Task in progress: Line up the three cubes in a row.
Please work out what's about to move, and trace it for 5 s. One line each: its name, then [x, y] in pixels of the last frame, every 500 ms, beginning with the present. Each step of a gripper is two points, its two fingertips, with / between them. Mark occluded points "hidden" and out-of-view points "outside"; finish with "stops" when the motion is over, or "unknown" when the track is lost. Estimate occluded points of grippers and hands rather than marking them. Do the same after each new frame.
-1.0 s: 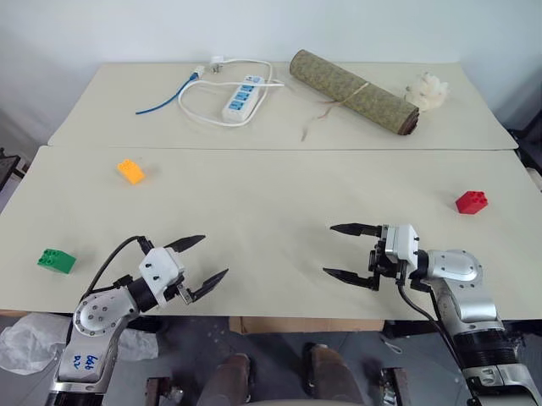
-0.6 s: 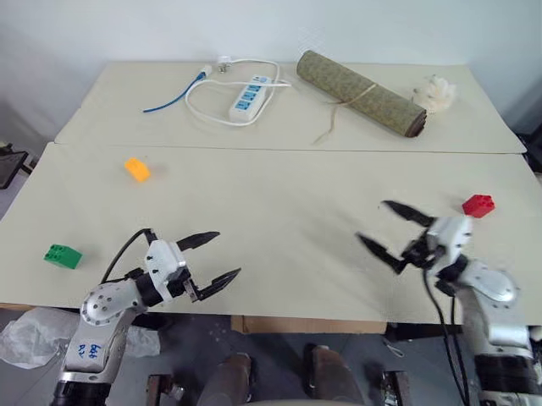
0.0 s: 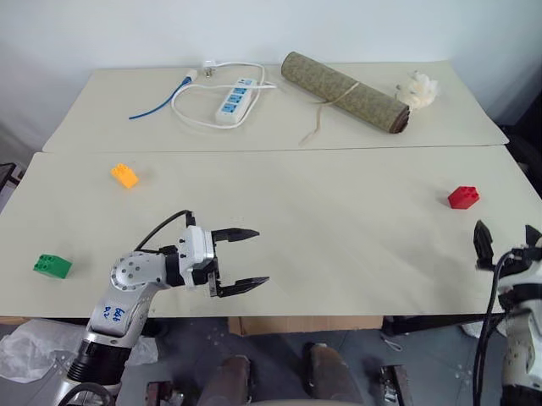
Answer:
red cube: [463, 198] [469, 201] [464, 200] [394, 217] [310, 236] stops
green cube: [53, 266] [57, 263] [57, 263] [56, 263] [54, 263] [52, 264] [51, 266] [51, 266] [51, 266] [54, 265] [91, 247]
left gripper: [260, 233]/[270, 277] [257, 235]/[268, 277] [256, 234]/[268, 275] [236, 242]/[252, 281] [213, 252]/[232, 288] [122, 275]/[159, 287] [25, 316]/[75, 299] [11, 296]/[54, 284] [0, 279]/[47, 272] [25, 269]/[64, 263] [79, 242]/[111, 244]
right gripper: [479, 220]/[527, 225] [466, 178]/[506, 182] [456, 193]/[476, 196] [385, 207]/[397, 217] [301, 224]/[303, 242] [309, 219]/[311, 251] [314, 213]/[315, 260] [308, 221]/[310, 269] [302, 227]/[307, 276] [304, 228]/[308, 278] [313, 229]/[315, 278]

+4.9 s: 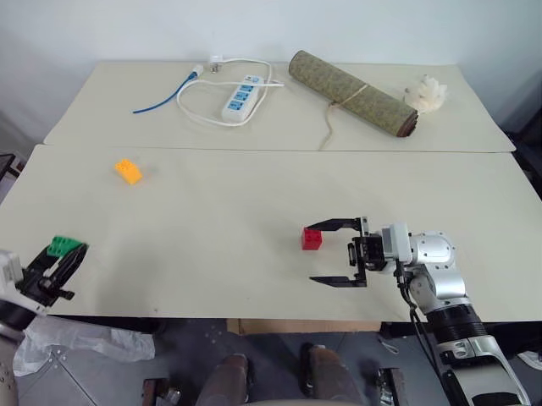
green cube: [65, 249] [194, 238] [246, 234] [240, 236] [246, 235] [246, 235] [246, 235] [248, 235] [244, 236] stops
yellow cube: [129, 171] [124, 173] [124, 174] [117, 176] [126, 173] [129, 172] [126, 172] [129, 172] [137, 166] [175, 222] [194, 232]
left gripper: [51, 245]/[87, 244] [193, 230]/[206, 245] [252, 219]/[254, 247] [197, 206]/[210, 242] [28, 274]/[72, 266] [60, 211]/[102, 199] [102, 169]/[135, 162] [118, 167]/[141, 162] [125, 171]/[145, 167] [164, 217]/[173, 230] [185, 223]/[190, 241]
right gripper: [306, 228]/[309, 277] [344, 233]/[340, 280] [358, 237]/[349, 283] [340, 228]/[331, 274] [319, 202]/[308, 250] [336, 184]/[320, 228] [332, 186]/[314, 228] [332, 191]/[315, 232] [341, 195]/[322, 235] [344, 198]/[326, 239] [355, 203]/[337, 243]

